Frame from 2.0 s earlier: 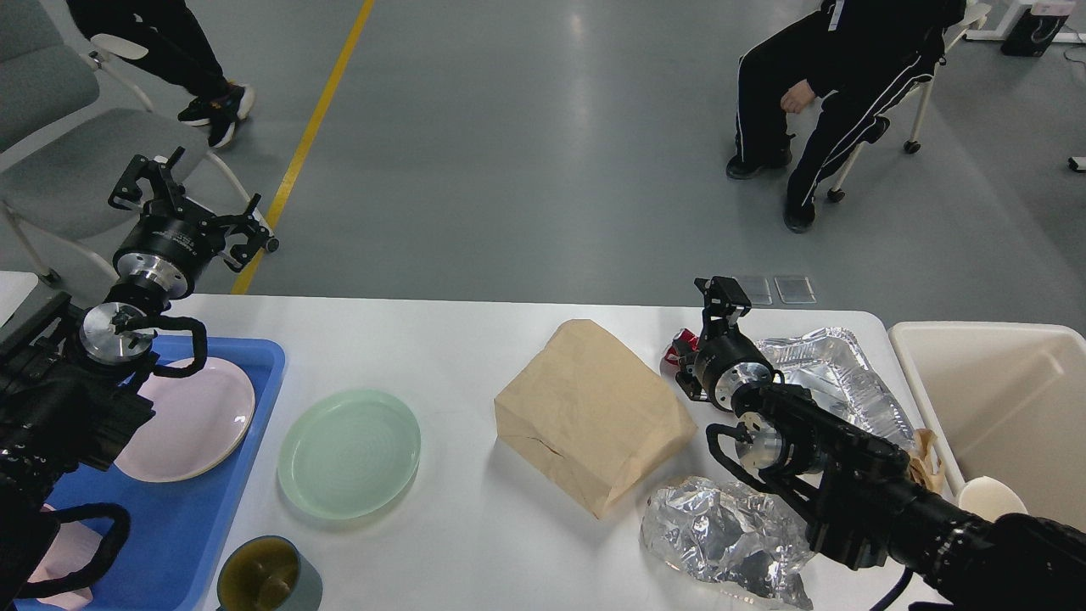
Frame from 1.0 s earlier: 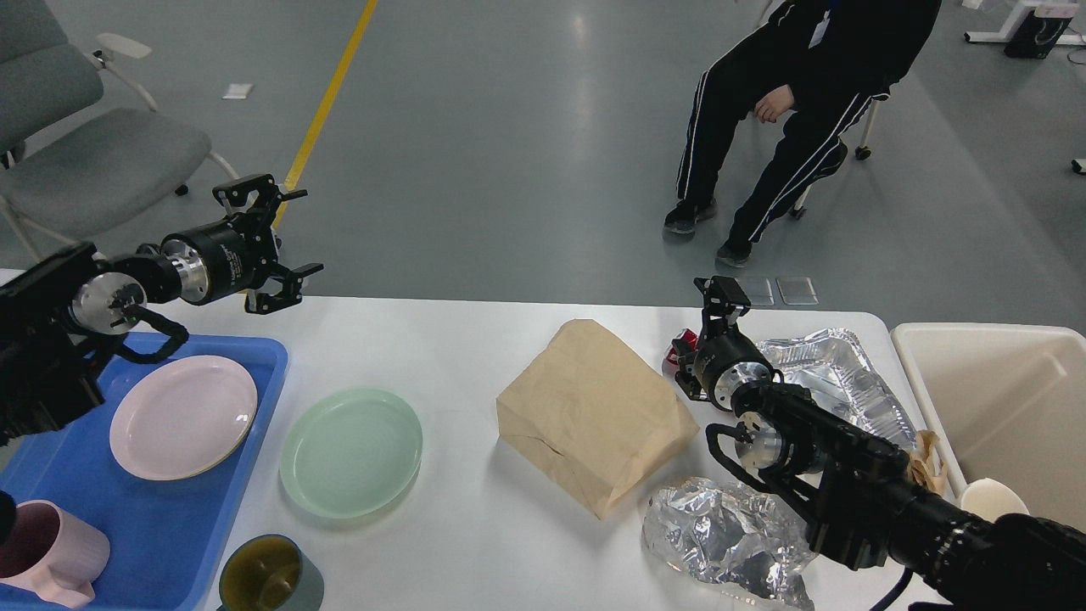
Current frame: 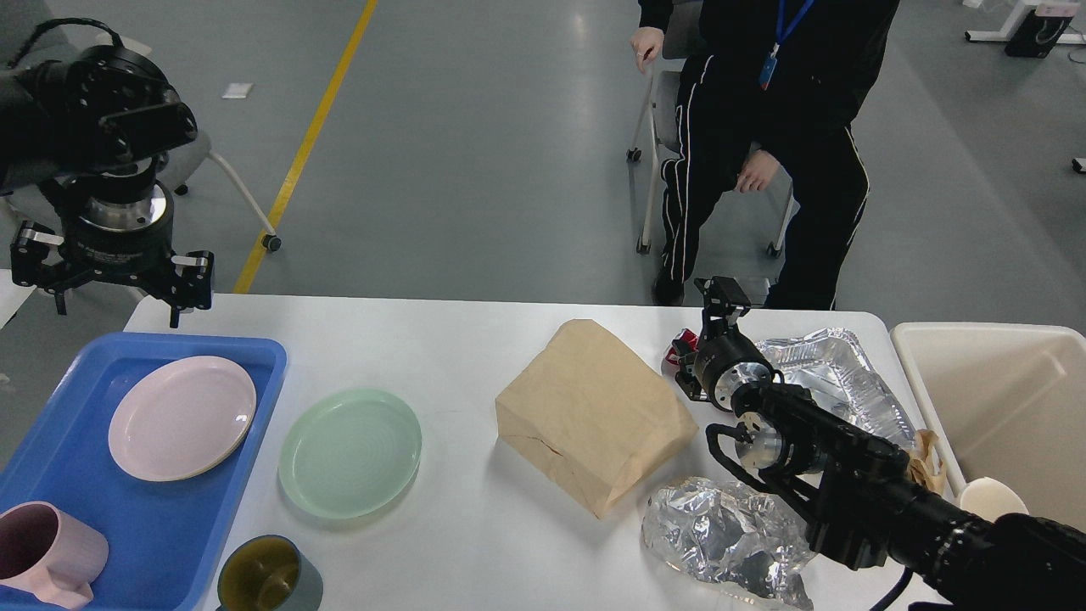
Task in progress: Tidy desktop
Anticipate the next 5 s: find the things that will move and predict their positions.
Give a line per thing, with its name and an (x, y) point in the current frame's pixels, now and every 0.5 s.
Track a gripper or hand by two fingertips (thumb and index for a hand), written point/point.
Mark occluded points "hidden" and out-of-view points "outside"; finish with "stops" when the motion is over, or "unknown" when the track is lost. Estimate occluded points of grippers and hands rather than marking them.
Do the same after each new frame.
teal mug: (270, 579) (270, 579) (270, 579) (270, 579) (269, 581) (264, 594) (259, 602) (253, 589) stops
hand on the left: (653, 61)/(643, 71) (628, 96)/(616, 107) (616, 127)/(604, 137) (613, 138)/(601, 148) stops
hand on the right: (742, 175)/(738, 188) (728, 210)/(725, 227) (743, 231)/(740, 247) (744, 241)/(740, 258) stops
robot's left gripper: (169, 320)/(69, 304) (211, 428)/(117, 405) (221, 542)/(134, 521) (245, 582)/(169, 554) (219, 597)/(163, 575) (214, 592)/(191, 584) (211, 595)/(211, 595) (206, 591)/(206, 591) (170, 537)/(170, 537) (229, 477)/(166, 472) (291, 370)/(209, 366)

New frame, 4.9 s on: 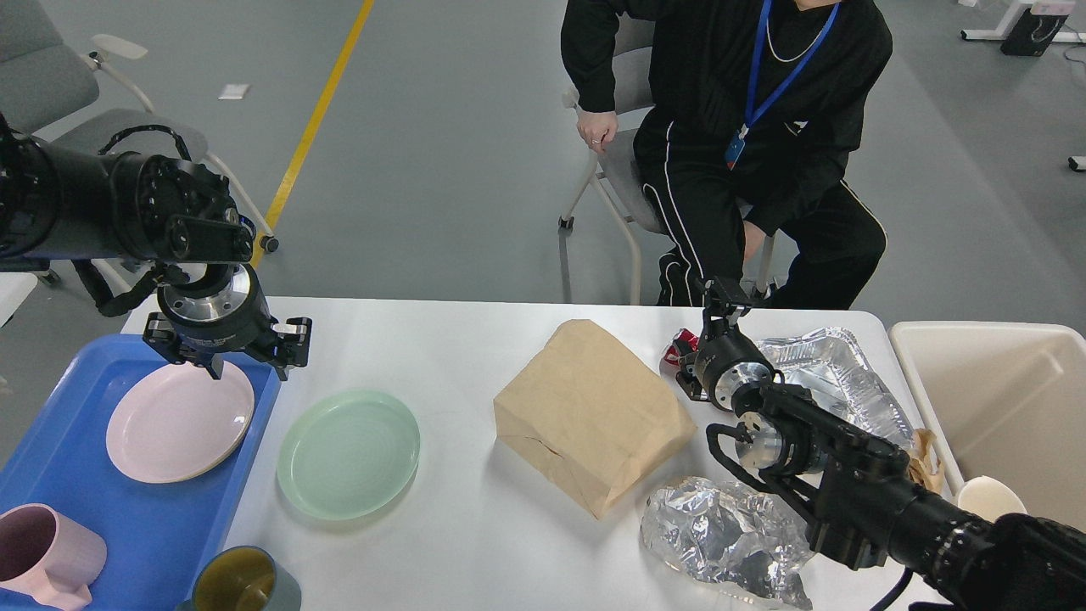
teal mug: (248, 586) (248, 586) (248, 586) (248, 586) (248, 586) (247, 585) (246, 584) (280, 577) (272, 493) (251, 339) (158, 399)
robot's left gripper: (284, 369)/(208, 366) (305, 429)/(220, 419) (309, 531)/(227, 521) (247, 550)/(159, 538) (245, 558)/(161, 545) (255, 563)/(177, 549) (240, 564)/(228, 562) (240, 586)/(240, 586) (232, 496)/(232, 496) (211, 309)/(211, 309) (109, 398)/(109, 398)

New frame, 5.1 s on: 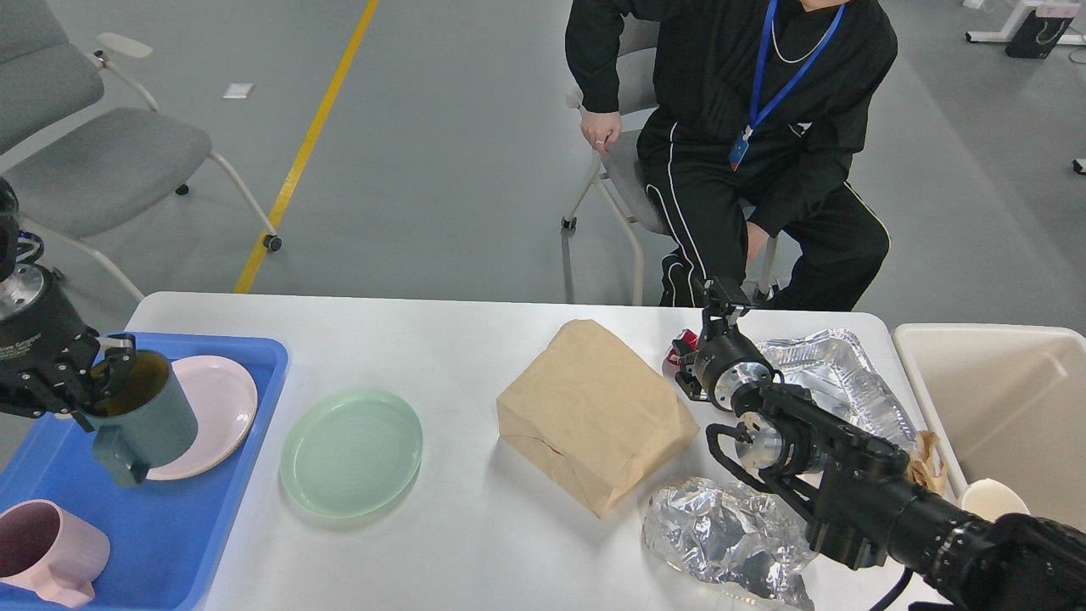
teal mug: (141, 414) (140, 475) (142, 513) (149, 516) (146, 524) stops
light green plate: (350, 453) (350, 453) (350, 453) (350, 453) (350, 453) (350, 453) (350, 453) (350, 453) (350, 453) (350, 453) (363, 487)
robot's left gripper: (93, 419)/(93, 419) (77, 514)/(77, 514) (97, 517)/(97, 517) (107, 513)/(91, 517) (163, 497)/(79, 516) (150, 433)/(53, 450) (207, 332)/(107, 330) (313, 402)/(238, 402) (336, 473)/(266, 478) (329, 494)/(265, 502) (314, 506)/(295, 509)

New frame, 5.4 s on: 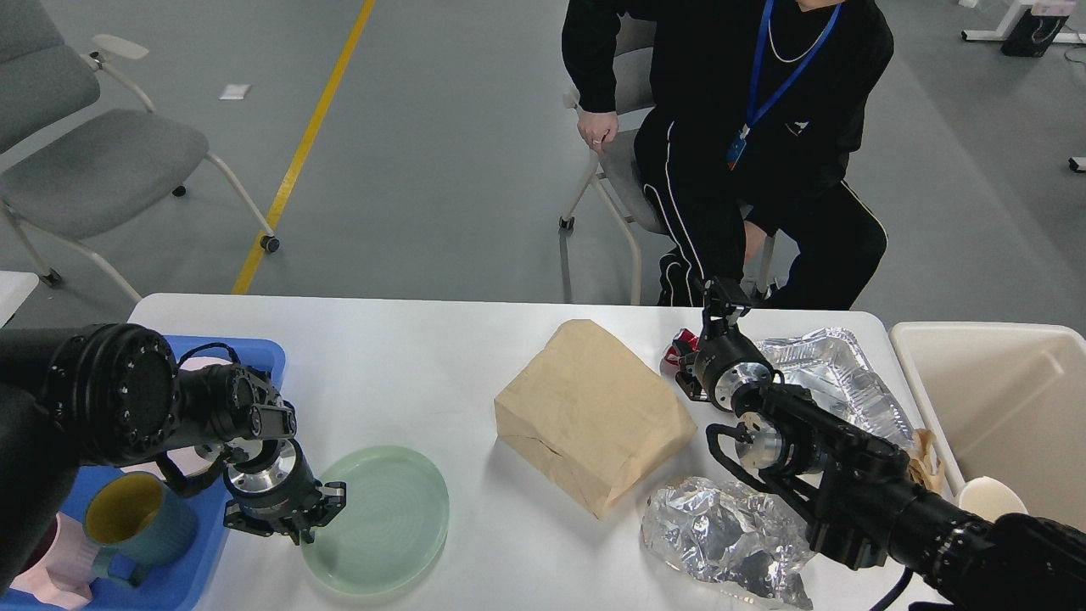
light green plate: (375, 519) (368, 435) (355, 328) (295, 275) (181, 340) (151, 377) (169, 404) (180, 415) stops
robot's left gripper: (302, 535)/(302, 535) (298, 459)/(298, 459) (300, 289)/(300, 289) (186, 300)/(186, 300) (74, 385)/(74, 385) (66, 410)/(66, 410) (95, 417)/(62, 430) (111, 347)/(38, 383) (125, 273)/(76, 325) (125, 234)/(142, 298) (185, 214)/(214, 274)

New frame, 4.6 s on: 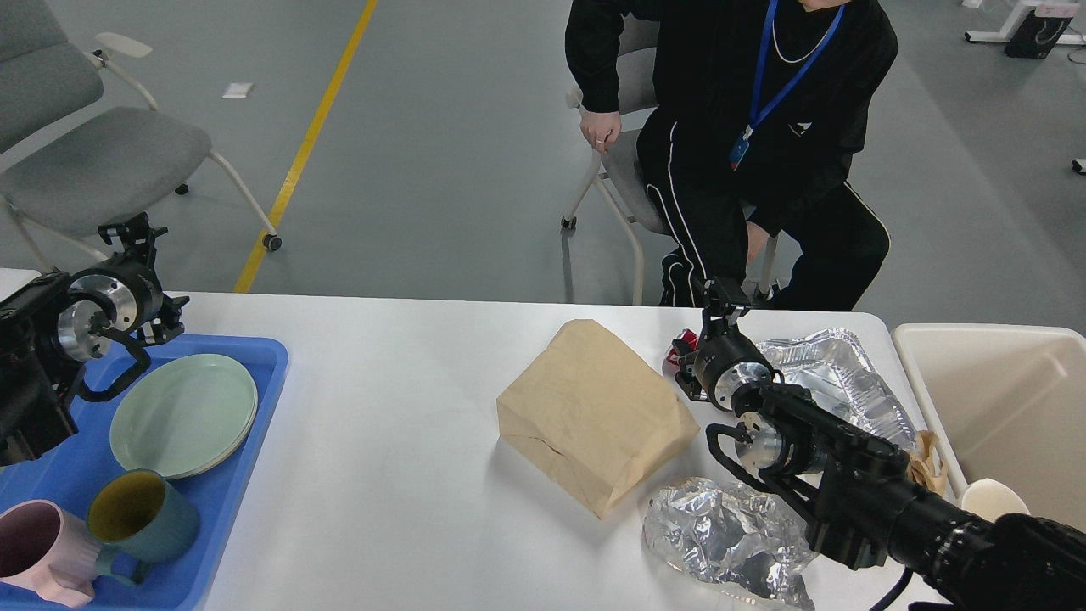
robot's left gripper: (158, 236)/(177, 299) (182, 186)/(223, 244) (188, 143)/(242, 196) (238, 176)/(288, 225) (258, 185)/(309, 230) (242, 206)/(298, 246) stops

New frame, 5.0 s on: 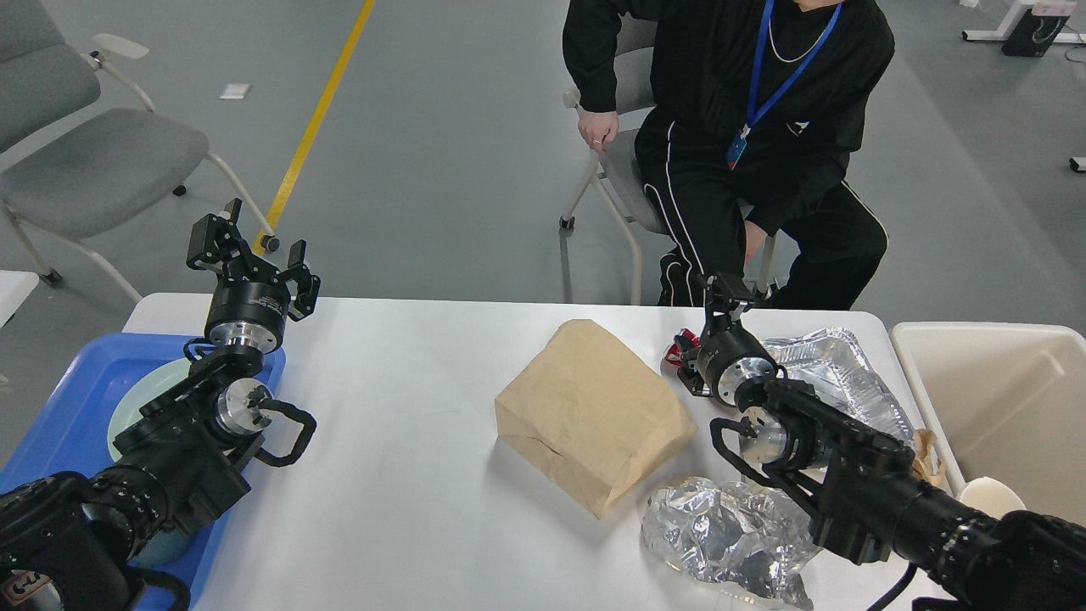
robot's right gripper: (696, 278)/(675, 334) (792, 236)/(754, 290) (832, 222)/(792, 276) (846, 206)/(805, 260) (760, 122)/(757, 188) (748, 215)/(794, 259) (722, 153)/(774, 198) (814, 260)/(896, 272) (871, 292)/(952, 313) (930, 414)/(991, 445) (928, 467)/(987, 498)

